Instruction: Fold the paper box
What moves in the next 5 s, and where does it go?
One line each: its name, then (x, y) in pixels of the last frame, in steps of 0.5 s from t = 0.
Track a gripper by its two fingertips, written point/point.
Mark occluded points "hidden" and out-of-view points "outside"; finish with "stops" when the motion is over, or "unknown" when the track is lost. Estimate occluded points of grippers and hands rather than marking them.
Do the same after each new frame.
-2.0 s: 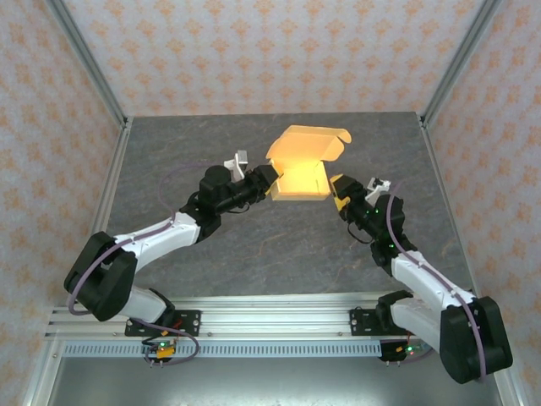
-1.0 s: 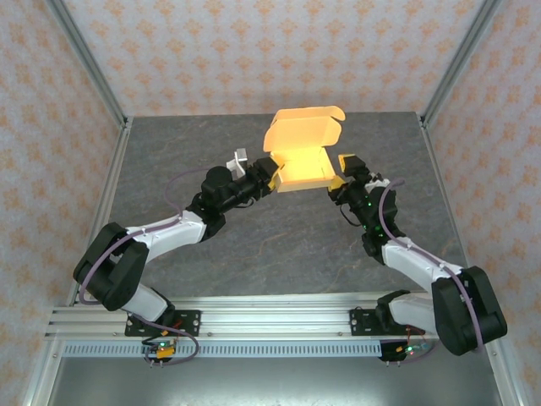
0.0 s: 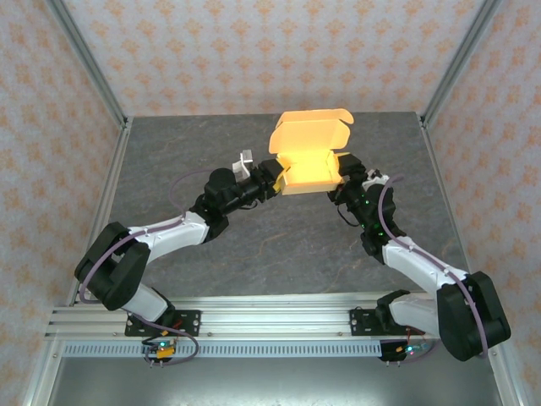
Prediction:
yellow paper box: (309, 151) (309, 150) (309, 152) (301, 156) (295, 174) (288, 191) (282, 195) (280, 196) (278, 196) (278, 198) (286, 199)
robot's left gripper: (288, 174)/(288, 166) (288, 173)/(288, 165) (287, 175)/(288, 167) (282, 179)/(284, 171) (272, 196)/(276, 189) (264, 208)/(276, 197) (243, 207)/(262, 201) (235, 189)/(254, 188) (243, 185)/(251, 185) (252, 188)/(257, 187) (256, 188)/(261, 188)
robot's right gripper: (337, 155)/(330, 172) (336, 158)/(331, 169) (332, 162)/(330, 171) (328, 168)/(328, 184) (325, 184)/(337, 197) (326, 188)/(344, 194) (313, 193)/(331, 189) (305, 189)/(321, 180) (298, 184)/(305, 181) (296, 188)/(303, 187) (301, 183)/(316, 183)

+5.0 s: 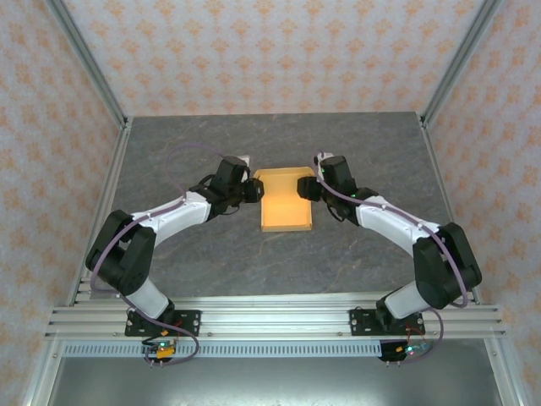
yellow paper box: (286, 199) (286, 202) (285, 204) (282, 206) stops
robot's left gripper: (256, 188)/(261, 188) (257, 189)/(262, 188) (262, 202)/(267, 201) (253, 213)/(262, 212) (227, 193)/(251, 188) (244, 188)/(263, 186) (245, 210)/(263, 212) (254, 211)/(262, 210) (259, 207)/(261, 206) stops
robot's right gripper: (301, 184)/(316, 183) (303, 192)/(310, 192) (304, 204)/(310, 204) (307, 212)/(318, 212) (315, 192)/(333, 194) (304, 178)/(323, 180) (311, 208)/(330, 206) (312, 202)/(330, 203) (301, 205)/(315, 214) (295, 200)/(306, 211) (293, 198)/(297, 209)

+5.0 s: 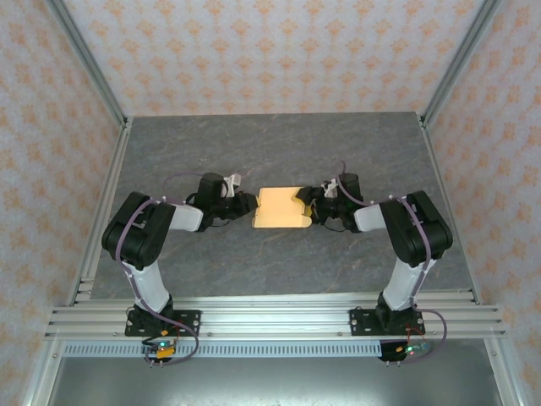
yellow paper box: (281, 208) (285, 212) (289, 217) (291, 217) (294, 215) (294, 215) (293, 217) (293, 216) (291, 214) (290, 212) (287, 205)
robot's left gripper: (256, 206)/(259, 204) (237, 199)/(250, 198) (253, 209)/(266, 228) (270, 218)/(276, 239) (273, 218)/(276, 231) (279, 212)/(282, 225) (276, 214)/(279, 227) (276, 214)/(278, 227) (276, 214)/(279, 227) (274, 208)/(279, 222) (272, 204)/(279, 217)
robot's right gripper: (293, 198)/(297, 209) (294, 194)/(296, 206) (294, 208)/(298, 221) (294, 209)/(299, 222) (296, 206)/(302, 224) (312, 195)/(322, 212) (327, 200)/(344, 202) (319, 208)/(328, 205) (314, 205)/(322, 202) (316, 201)/(318, 200) (317, 199)/(320, 199)

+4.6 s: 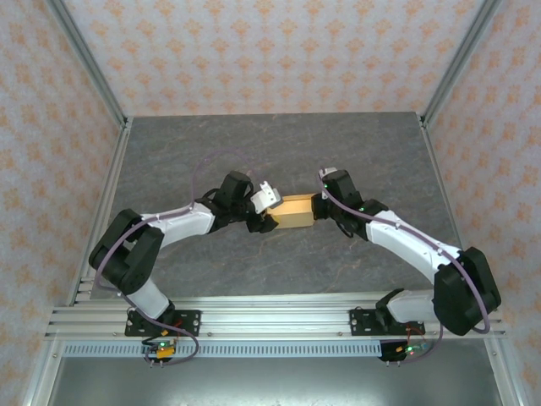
yellow paper box: (290, 211) (286, 204) (283, 199) (283, 199) (283, 199) (283, 199) (282, 199) (282, 196) stops
robot's left gripper: (272, 207)/(278, 220) (271, 203)/(279, 215) (260, 198)/(272, 209) (256, 192)/(270, 205) (233, 192)/(255, 197) (245, 200)/(260, 203) (252, 194)/(263, 195) (247, 196)/(258, 195) (246, 183)/(259, 183) (253, 184)/(259, 184) (256, 181)/(260, 181)
robot's right gripper: (316, 200)/(319, 200) (317, 197)/(320, 197) (316, 203)/(320, 203) (312, 182)/(328, 179) (301, 187)/(315, 182) (302, 185)/(309, 183) (301, 184)/(305, 183) (303, 184)/(308, 183) stops

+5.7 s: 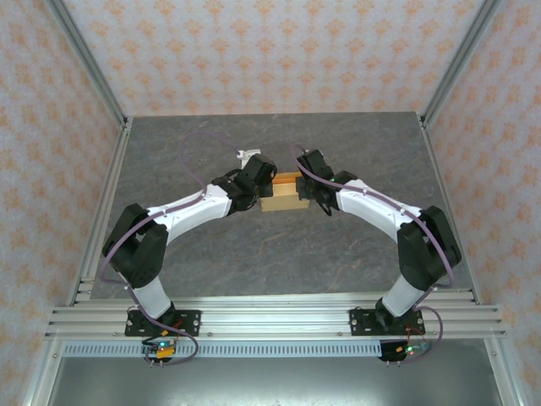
robot's left gripper: (260, 181)/(260, 181) (261, 184)/(262, 184) (263, 185)/(265, 185) (264, 185)/(266, 185) (265, 185)/(266, 185) (266, 184)/(267, 184) (266, 185)/(266, 185) (266, 191)/(267, 191) stops

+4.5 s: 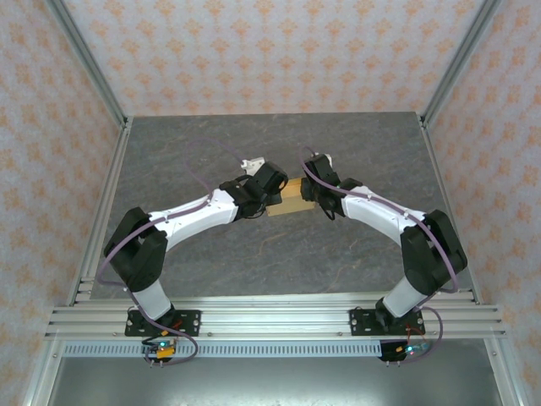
robot's left gripper: (268, 192)/(268, 192) (267, 191)/(267, 191) (267, 191)/(267, 191) (267, 191)/(267, 191) (267, 191)/(267, 191) (268, 190)/(268, 190) (269, 192)/(269, 192) (267, 191)/(267, 191) (266, 191)/(266, 191) (261, 197)/(269, 197) (249, 185)/(272, 184)
robot's right gripper: (307, 186)/(317, 186) (309, 188)/(320, 188) (312, 190)/(322, 190) (314, 187)/(325, 186) (316, 184)/(318, 184) (318, 186)/(319, 186) (318, 189)/(325, 189) (321, 182)/(339, 188) (309, 174)/(315, 195) (312, 186)/(312, 195) (312, 184)/(312, 192)

